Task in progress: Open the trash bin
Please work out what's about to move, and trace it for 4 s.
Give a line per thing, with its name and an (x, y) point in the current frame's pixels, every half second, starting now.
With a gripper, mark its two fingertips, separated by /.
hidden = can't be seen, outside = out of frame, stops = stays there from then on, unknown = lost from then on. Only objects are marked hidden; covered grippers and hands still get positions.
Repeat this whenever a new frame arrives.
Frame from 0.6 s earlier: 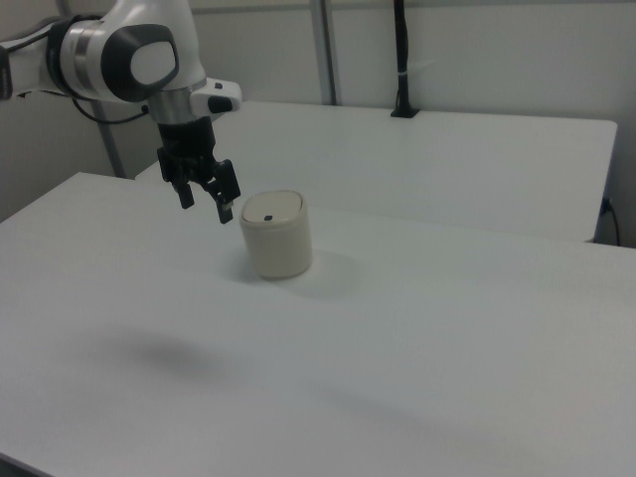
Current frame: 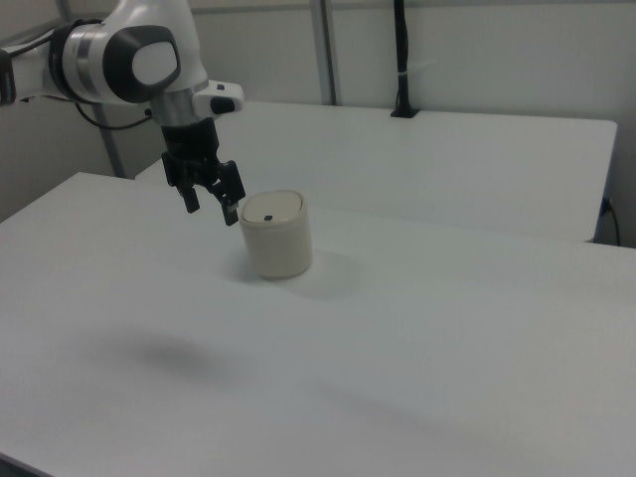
small cream trash bin with lid: (276, 235) (276, 235) (276, 235) (276, 235) (276, 234) (274, 233) (274, 228) (274, 223) (274, 219)
gripper: (234, 223)/(198, 211) (235, 223)/(199, 212) (243, 222)/(205, 216) (251, 202)/(246, 201) (275, 207)/(274, 206) (271, 213)/(271, 213) (250, 206)/(238, 204) (229, 212)/(190, 202) (228, 217)/(191, 205)

